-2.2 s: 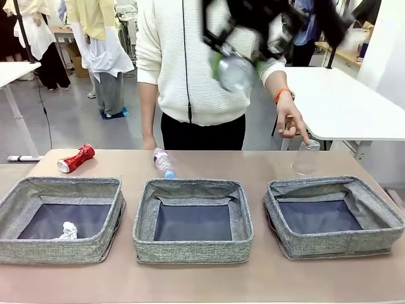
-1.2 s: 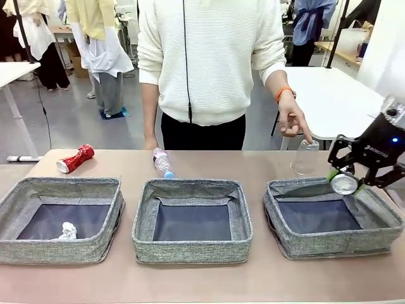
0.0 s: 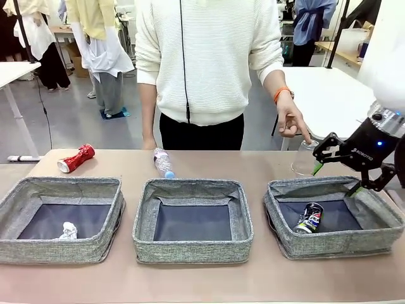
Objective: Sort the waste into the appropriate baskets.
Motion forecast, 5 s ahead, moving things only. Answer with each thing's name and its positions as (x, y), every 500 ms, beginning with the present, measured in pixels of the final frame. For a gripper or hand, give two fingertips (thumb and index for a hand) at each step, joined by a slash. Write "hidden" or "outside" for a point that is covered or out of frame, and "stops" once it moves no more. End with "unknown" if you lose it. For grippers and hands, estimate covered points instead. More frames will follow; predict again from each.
hand on the left: (154, 156)/(149, 165) (151, 156)/(146, 165) (143, 156)/(138, 165) (145, 156)/(139, 165) (147, 155)/(142, 163) (147, 147)/(142, 149) (121, 130)/(104, 137) (116, 127)/(96, 135) stops
hand on the right: (281, 131)/(310, 143) (225, 127)/(228, 134) (232, 155)/(237, 163) (229, 155)/(234, 163) (228, 155)/(234, 163) (232, 156)/(237, 165) (235, 156)/(240, 165) (238, 157)/(243, 166) stops
robot's left gripper: outside outside outside outside outside outside outside outside (2, 108)/(18, 137) (33, 156)/(33, 152) (51, 130)/(41, 117)
robot's right gripper: (350, 195)/(316, 174) (319, 177)/(296, 144) (351, 112)/(367, 52) (335, 129)/(339, 75) stops

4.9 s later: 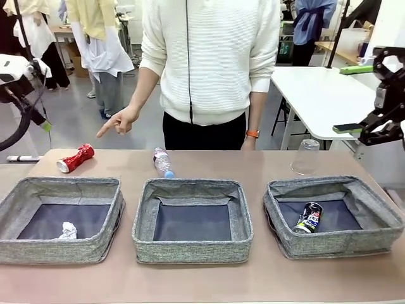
crushed red can: (77, 158) (77, 158) (77, 158) (77, 158) (77, 158) (74, 158) (73, 158) (64, 146) (58, 135) (60, 123) (67, 101)
hand on the left: (118, 129)/(97, 136) (118, 130)/(98, 137) (118, 130)/(98, 137) (118, 131)/(98, 139) (119, 132)/(99, 140) (119, 132)/(99, 141) (119, 132)/(99, 141) (119, 132)/(100, 141) (132, 141)/(120, 148) (145, 150)/(138, 156) (143, 152)/(137, 160)
hand on the right: (241, 157)/(246, 166) (242, 158)/(246, 166) (242, 158)/(247, 167) (242, 158)/(247, 167) (242, 158)/(247, 167) (242, 158)/(246, 167) (241, 158)/(246, 167) (240, 157)/(245, 166) (234, 156)/(238, 165) (227, 155)/(231, 164) (226, 154)/(231, 163)
robot's left gripper: (50, 129)/(40, 116) (47, 138)/(42, 125) (60, 150)/(53, 137) (72, 163)/(65, 152) (77, 163)/(69, 154) (77, 164)/(72, 157) (77, 162)/(74, 159) (73, 159)/(70, 156) (62, 119)/(53, 121) (67, 129)/(57, 133) (68, 120)/(58, 124)

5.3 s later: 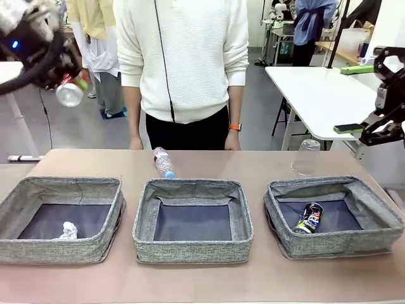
crushed red can: (72, 88) (122, 69) (173, 50) (203, 38) (202, 37) (200, 36) (200, 36) (200, 36) (206, 42) (253, 100) (309, 167)
hand on the left: (142, 154)/(136, 162) (148, 154)/(143, 162) (155, 154)/(150, 163) (158, 155)/(154, 163) (157, 155)/(152, 163) (155, 155)/(150, 163) (153, 155)/(148, 163) (153, 154)/(147, 163) (152, 153)/(147, 162) (150, 151)/(145, 159) (150, 150)/(144, 158)
hand on the right: (225, 153)/(230, 162) (230, 154)/(234, 163) (235, 155)/(239, 164) (236, 154)/(240, 164) (234, 152)/(238, 161) (231, 149)/(236, 158) (251, 141)/(259, 154) (264, 139)/(279, 154) (270, 142)/(293, 156) stops
robot's left gripper: (87, 87)/(76, 93) (150, 53)/(136, 59) (206, 46)/(191, 51) (208, 44)/(193, 49) (208, 44)/(194, 50) (208, 44)/(193, 50) (208, 44)/(194, 50) (208, 44)/(194, 50) (209, 45)/(195, 51) (264, 104)/(249, 110) (318, 175)/(303, 177)
robot's right gripper: (337, 128)/(341, 74) (337, 128)/(341, 74) (337, 128)/(341, 74) (337, 128)/(341, 74) (337, 128)/(341, 74) (337, 128)/(341, 74) (337, 128)/(341, 74) (337, 128)/(341, 74) (337, 128)/(341, 74) outside outside

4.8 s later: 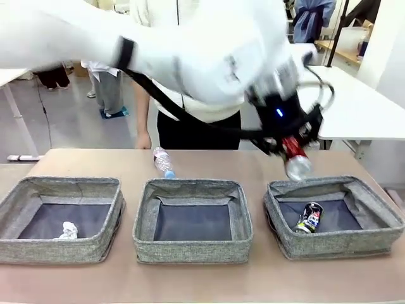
crushed red can: (295, 158) (330, 181) (330, 181) (325, 211) (329, 216) stops
hand on the left: (149, 149)/(143, 156) (151, 153)/(146, 160) (153, 154)/(148, 162) (154, 154)/(149, 162) (151, 154)/(146, 162) (145, 154)/(140, 163) (139, 154)/(134, 163) (135, 155)/(130, 163) (141, 155)/(136, 164) (148, 155)/(143, 164) (153, 155)/(148, 164)
hand on the right: (270, 142)/(294, 156) (271, 141)/(296, 154) (269, 140)/(293, 152) (269, 138)/(293, 150) (240, 137)/(254, 146) (220, 142)/(226, 150) (218, 152)/(223, 161) (218, 154)/(223, 162) (222, 154)/(227, 163) (228, 155)/(232, 163) (238, 151)/(242, 159)
robot's left gripper: (303, 157)/(288, 161) (333, 178)/(319, 180) (348, 169)/(312, 174) (347, 169)/(312, 174) (343, 156)/(305, 162) (251, 90)/(217, 103) (122, 81)/(93, 105) (46, 93)/(40, 132) (34, 109)/(32, 149) (37, 103)/(33, 143) (37, 103)/(33, 143)
robot's right gripper: outside outside outside outside outside outside (331, 145)/(327, 99) (321, 138)/(320, 92) (355, 125)/(361, 78) (348, 126)/(353, 80) (348, 126)/(353, 80)

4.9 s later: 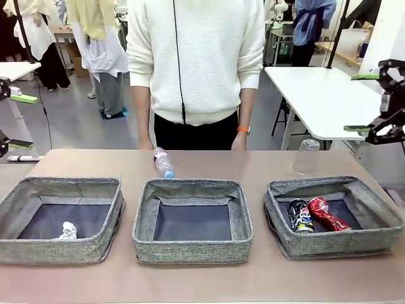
hand on the right: (232, 155)/(237, 163) (258, 136)/(265, 143) (264, 124)/(291, 132) (265, 125)/(291, 135) stops
robot's right gripper: (348, 126)/(353, 80) (348, 126)/(353, 80) (348, 126)/(353, 80) (348, 127)/(353, 80) (347, 146)/(348, 125) (351, 137)/(350, 121) (350, 137)/(351, 125) (350, 137)/(351, 125) (349, 137)/(350, 129) (340, 138)/(332, 146) (332, 144)/(326, 153)

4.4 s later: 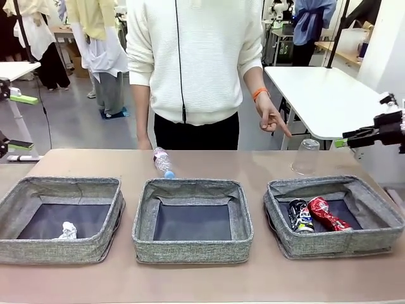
clear plastic cup: (306, 157) (306, 157) (306, 157) (305, 158) (304, 159) (302, 159) (303, 158) (305, 156) (317, 135) (325, 103) (304, 106)
hand on the left: (151, 154)/(146, 163) (151, 154)/(146, 163) (150, 154)/(145, 163) (151, 155)/(146, 163) (151, 155)/(146, 163) (152, 155)/(147, 163) (152, 155)/(147, 163) (151, 155)/(146, 163) (149, 155)/(144, 163) (144, 155)/(139, 164) (137, 155)/(132, 164)
hand on the right: (264, 127)/(291, 137) (264, 128)/(291, 137) (264, 128)/(292, 138) (265, 129)/(292, 138) (265, 130)/(292, 139) (264, 130)/(291, 140) (264, 130)/(291, 141) (264, 130)/(292, 140) (254, 128)/(263, 135) (223, 141)/(224, 146) (221, 150)/(227, 157)
robot's right gripper: (343, 137)/(336, 143) (333, 141)/(326, 150) (325, 152)/(329, 165) (310, 153)/(313, 165) (301, 153)/(303, 163) (298, 157)/(299, 163) (299, 158)/(299, 160) (302, 156)/(302, 157) (311, 140)/(311, 140) (322, 104)/(321, 104) (293, 120)/(293, 120)

